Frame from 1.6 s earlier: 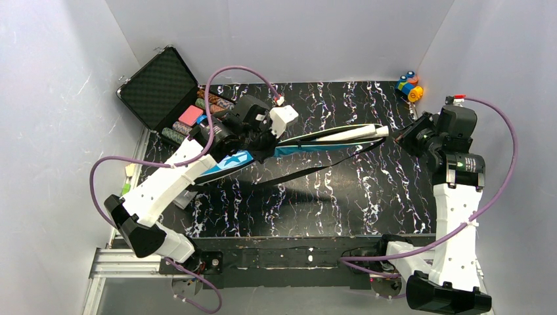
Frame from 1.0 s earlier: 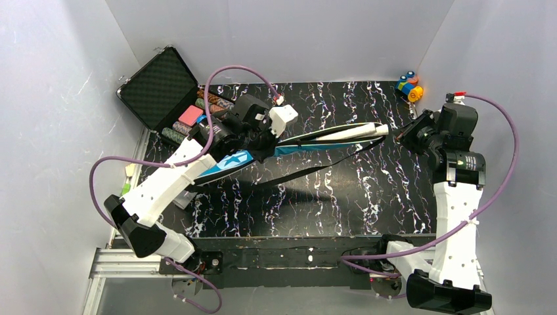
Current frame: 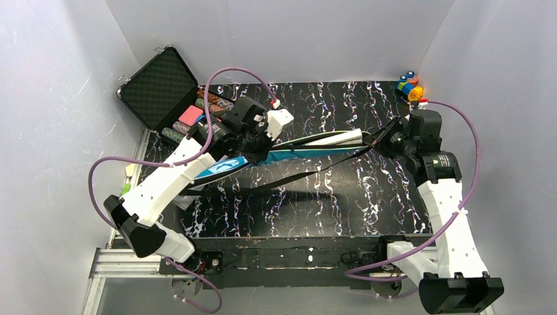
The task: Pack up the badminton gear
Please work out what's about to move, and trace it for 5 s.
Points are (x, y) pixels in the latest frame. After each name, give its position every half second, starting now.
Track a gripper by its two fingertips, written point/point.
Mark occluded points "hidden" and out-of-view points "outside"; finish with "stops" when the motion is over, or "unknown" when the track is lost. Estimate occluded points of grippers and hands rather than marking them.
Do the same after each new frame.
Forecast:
blue SPORT racket bag: (278, 157) (280, 155) (283, 153) (278, 158) (280, 153) (281, 149) (282, 147) (283, 147) stops
robot's left gripper: (266, 158)/(266, 158) (272, 154)/(272, 154) (272, 154)/(272, 154) (265, 158)/(265, 158) (272, 152)/(272, 152) stops
robot's right gripper: (364, 139)/(364, 139) (383, 123)/(386, 125) (374, 124)/(374, 124) (361, 139)/(361, 139) (377, 113)/(380, 115) (327, 142)/(333, 147) (300, 145)/(304, 147) (300, 137)/(303, 138) (300, 135)/(301, 136) (302, 136)/(302, 136) (325, 137)/(325, 137)

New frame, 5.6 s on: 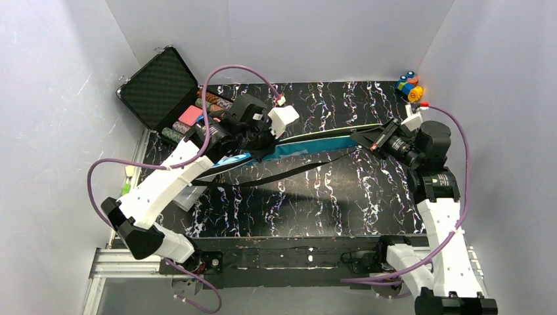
blue SPORT racket bag: (285, 152) (285, 152) (286, 152) (289, 148) (295, 140) (318, 147) (304, 163) (302, 168) stops
robot's left gripper: (272, 151)/(272, 151) (271, 151)/(271, 151) (272, 151)/(272, 151) (272, 151)/(272, 151) (289, 135)/(289, 135) (319, 141)/(319, 141) (324, 160)/(324, 160) (309, 156)/(323, 175) (226, 102)/(248, 108) (187, 145)/(207, 139) (186, 155)/(207, 151)
robot's right gripper: (353, 134)/(353, 134) (372, 132)/(372, 132) (385, 130)/(385, 130) (388, 132)/(388, 132) (402, 114)/(409, 124) (400, 119)/(407, 130) (395, 130)/(401, 141) (388, 134)/(398, 149) (384, 126)/(400, 139) (376, 136)/(397, 144) (378, 150)/(399, 158)

